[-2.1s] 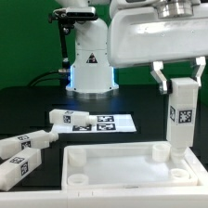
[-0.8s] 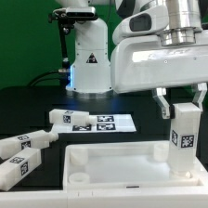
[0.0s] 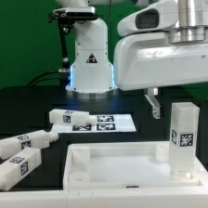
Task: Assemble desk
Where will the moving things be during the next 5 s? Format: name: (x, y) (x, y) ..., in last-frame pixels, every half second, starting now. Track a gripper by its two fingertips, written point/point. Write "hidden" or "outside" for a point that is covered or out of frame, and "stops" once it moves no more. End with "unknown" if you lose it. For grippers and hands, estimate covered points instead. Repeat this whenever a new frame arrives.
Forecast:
white tagged desk leg: (184, 140) (184, 140) (185, 141) (186, 142) (186, 142) (188, 143) (189, 143) (186, 143) (184, 143) (187, 144) (190, 144)
gripper: (165, 117)/(206, 112) (166, 117)/outside (178, 115)/(197, 115) (183, 115)/(199, 117) (183, 115)/(193, 120) (176, 115)/(203, 120) (170, 118)/outside (168, 125)/(203, 121) (175, 123)/(195, 124) (184, 123)/(196, 127) (191, 122)/(198, 128)

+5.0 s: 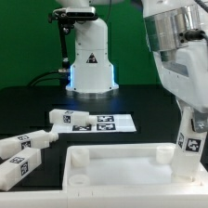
white tagged desk leg: (190, 144) (190, 144) (189, 144) (186, 144) (186, 145) (185, 145) (184, 145) stops
gripper: (191, 122)/(198, 128) (173, 120)/outside (167, 124)/outside (176, 123)/(196, 123) (186, 122)/(200, 127) (190, 122)/(201, 129) (177, 118)/outside (166, 123)/outside (177, 122)/(206, 123) (178, 122)/(196, 125) (182, 122)/(194, 126)

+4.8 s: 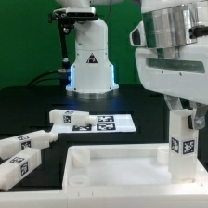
gripper: (182, 122)/(194, 126) (171, 121)/(206, 125) (165, 123)/outside (167, 126)/(206, 120) (176, 123)/(196, 124) (173, 122)/(187, 126) (186, 122)/(185, 127) (174, 121)/(200, 128) (167, 122)/(206, 127) (178, 123)/(199, 126) (187, 123)/(194, 128)

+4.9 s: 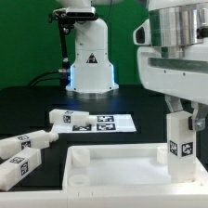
gripper: (183, 123)/(194, 127) (193, 124)/(196, 129) (180, 121)/outside (167, 125)/outside (172, 126)/(202, 127) (180, 124)/(196, 128) (188, 124)/(197, 129) (193, 127)/(194, 132) (191, 112)/(195, 122) (190, 107)/(196, 116) (165, 93)/(181, 96)

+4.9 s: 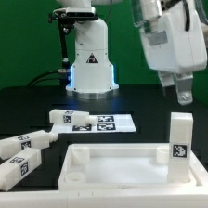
white tagged desk leg: (17, 168) (17, 168) (17, 168) (17, 168) (17, 168) (17, 168) (17, 168) (17, 168) (17, 168) (18, 168) (33, 143)
gripper: (174, 98)/(185, 103) (158, 92)/(185, 92) (95, 111)/(130, 108) (88, 114)/(124, 111) (44, 130)/(77, 129) (31, 135)/(64, 134) (20, 142)/(51, 143) (13, 151)/(42, 154) (11, 159)/(39, 163) (18, 161)/(31, 163) (32, 140)/(44, 142)

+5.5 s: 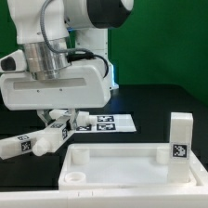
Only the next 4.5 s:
white tagged desk leg: (55, 136) (100, 121) (106, 120) (130, 116) (141, 116) (149, 116) (146, 123) (144, 124) (142, 127) (141, 129)
gripper: (54, 129)/(68, 129) (93, 118)/(107, 116) (96, 118)/(108, 116) (114, 115)/(124, 113) (130, 117)/(134, 114) (137, 118)/(136, 115) (146, 126)/(137, 124) (146, 128)/(135, 126) (150, 131)/(130, 129) (148, 124)/(124, 120)

